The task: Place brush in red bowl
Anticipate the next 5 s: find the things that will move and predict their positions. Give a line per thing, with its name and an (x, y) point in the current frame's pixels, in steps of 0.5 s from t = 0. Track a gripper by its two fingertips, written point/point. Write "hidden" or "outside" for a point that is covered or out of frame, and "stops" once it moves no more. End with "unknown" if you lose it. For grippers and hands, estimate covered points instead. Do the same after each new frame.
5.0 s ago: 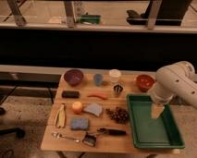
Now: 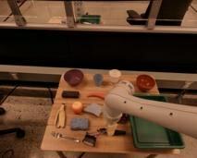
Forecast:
robot's right gripper: (110, 133)/(102, 110) (109, 131)/(102, 109) (115, 134)/(107, 111) (117, 139)/(108, 116) (113, 140)/(104, 119) (115, 139)/(106, 118) (117, 139)/(109, 118) (118, 139)/(110, 118) (119, 139)/(112, 119) (120, 137)/(114, 122) (120, 136)/(116, 125)

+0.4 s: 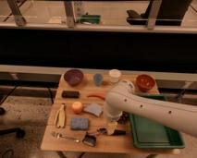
robot's right gripper: (109, 132)/(102, 110) (112, 133)/(105, 110) (118, 137)/(110, 114) (113, 141)/(104, 119) (115, 139)/(107, 118) (117, 139)/(109, 118) (118, 139)/(110, 118) (119, 139)/(112, 119) (120, 138)/(113, 121) (120, 136)/(115, 124) (119, 131)/(118, 129)

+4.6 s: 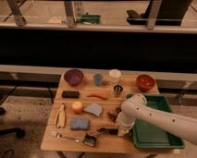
black-handled brush: (103, 135) (103, 134) (103, 133) (103, 132) (102, 131) (102, 130) (102, 128) (102, 127) (102, 126) (101, 125) (101, 124)
robot's right gripper: (120, 136)/(116, 125) (119, 131)/(118, 130) (119, 129)/(119, 128) (120, 127)/(119, 125) (119, 121)/(119, 120) (117, 117)/(117, 115) (116, 118)/(112, 109) (113, 116)/(109, 106) (112, 115)/(106, 101) (110, 115)/(103, 98) (110, 118)/(100, 98)

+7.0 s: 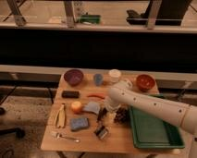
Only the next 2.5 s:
black-handled brush: (101, 124) (101, 124) (101, 124) (103, 127) (97, 122) (97, 123)
robot's right gripper: (108, 121)/(101, 103) (109, 121)/(101, 103) (109, 122)/(102, 105) (106, 117)/(103, 109) (105, 112)/(105, 111) (105, 112)/(105, 111)

